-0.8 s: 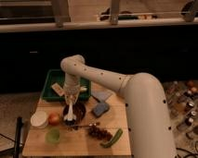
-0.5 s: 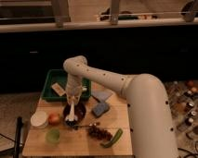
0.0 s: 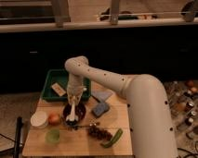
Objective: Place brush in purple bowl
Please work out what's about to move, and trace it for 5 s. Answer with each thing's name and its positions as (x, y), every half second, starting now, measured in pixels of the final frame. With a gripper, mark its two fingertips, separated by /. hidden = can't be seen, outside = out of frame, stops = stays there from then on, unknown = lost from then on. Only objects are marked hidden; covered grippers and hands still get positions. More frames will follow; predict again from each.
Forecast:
robot's right gripper: (80, 107)/(66, 107) (84, 107)/(62, 106) (84, 106)/(63, 105) stops

